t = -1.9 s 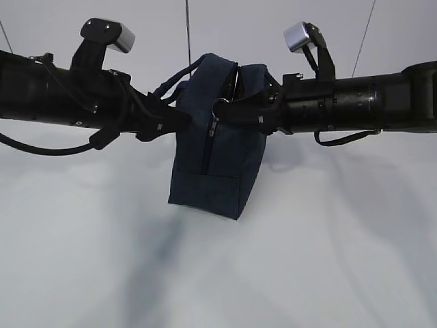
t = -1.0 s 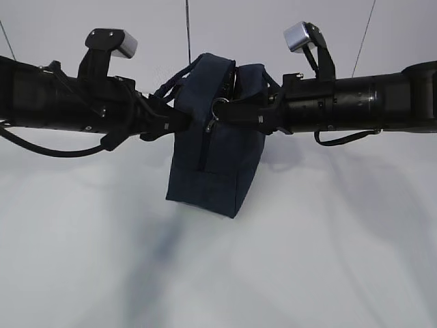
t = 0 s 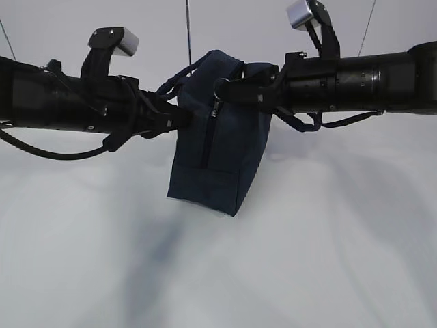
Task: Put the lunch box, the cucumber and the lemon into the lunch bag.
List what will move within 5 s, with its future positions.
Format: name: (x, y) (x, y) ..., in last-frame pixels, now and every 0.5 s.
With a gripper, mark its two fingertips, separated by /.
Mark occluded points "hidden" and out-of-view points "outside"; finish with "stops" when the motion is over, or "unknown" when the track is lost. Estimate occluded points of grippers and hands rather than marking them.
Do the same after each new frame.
navy lunch bag: (220, 133) (221, 133) (222, 133) (224, 137) (225, 146) (227, 153) (228, 159) (225, 170) (223, 171) (228, 170) (234, 168)
robot's left gripper: (194, 119)/(195, 119) (195, 119)/(195, 119) (199, 123)/(199, 123) (202, 137)/(202, 137) (203, 149)/(204, 150) (206, 162)/(206, 163) (213, 175)/(213, 176) (203, 192)/(203, 192) (201, 196)/(202, 197) (194, 192)/(209, 202) (165, 103)/(185, 104)
robot's right gripper: (219, 93)/(219, 93) (226, 74)/(226, 74) (232, 70)/(232, 70) (231, 64)/(231, 64) (243, 51)/(243, 51) (245, 49)/(245, 49) (248, 46)/(248, 46) (247, 56)/(247, 56) (245, 56)/(245, 56) (249, 55)/(249, 55) (249, 55)/(249, 55)

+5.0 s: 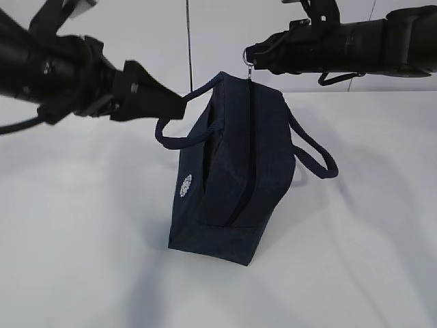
navy lunch bag: (234, 168) (234, 168) (234, 168) (233, 168) (227, 168) (217, 164) (203, 157) (198, 152) (201, 147) (203, 143) (201, 142)
robot's left gripper: (166, 112)/(186, 114) (173, 79)/(196, 78) (201, 89)/(225, 88) (209, 112)/(232, 113) (214, 123)/(230, 124) (212, 126)/(212, 126) (197, 119)/(197, 119) (197, 106)/(197, 107) (213, 101)/(214, 101) (216, 89)/(217, 89) (231, 80)/(232, 80)
robot's right gripper: (249, 55)/(249, 55) (249, 55)/(249, 55) (249, 55)/(249, 55) (249, 55)/(249, 55) (249, 55)/(249, 55) (249, 55)/(249, 55) (247, 54)/(247, 54) (251, 53)/(251, 53) (256, 56)/(256, 56) (255, 56)/(255, 56) (258, 53)/(258, 53)

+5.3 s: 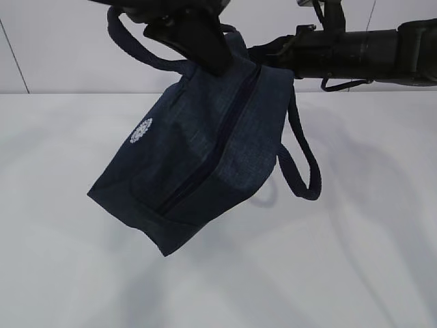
navy lunch bag: (199, 141) (182, 144) (166, 146) (195, 168) (231, 188) (233, 168) (249, 162) (245, 164) stops
robot's left gripper: (226, 67)/(226, 67) (216, 53)/(216, 53) (203, 48)/(204, 48) outside (225, 32)/(225, 32) (199, 29)/(199, 29) (182, 23)/(182, 23) (181, 23)/(181, 23) (180, 24)/(180, 24) stops
robot's right gripper: (250, 60)/(250, 60) (238, 74)/(238, 74) (230, 90)/(230, 90) (252, 118)/(252, 118) (250, 99)/(250, 99) (241, 64)/(241, 64) (238, 39)/(240, 39) (248, 62)/(256, 62) (302, 77)/(311, 80) (305, 105)/(318, 112) (284, 111)/(298, 117)

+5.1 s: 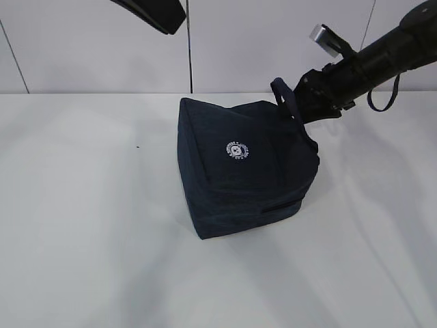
navy lunch bag: (244, 164) (245, 164) (267, 122) (274, 106) (241, 122) (220, 133) (213, 137) (206, 141) stops
robot's left gripper: (176, 25)/(176, 25) (175, 25)/(175, 25) (175, 25)/(175, 25) outside outside outside outside outside outside outside outside
robot's right gripper: (282, 115)/(296, 121) (278, 131)/(282, 132) (289, 83)/(289, 83) (280, 48)/(280, 48) (225, 69)/(225, 69) (195, 84)/(196, 84) (173, 57)/(194, 60) outside outside stops

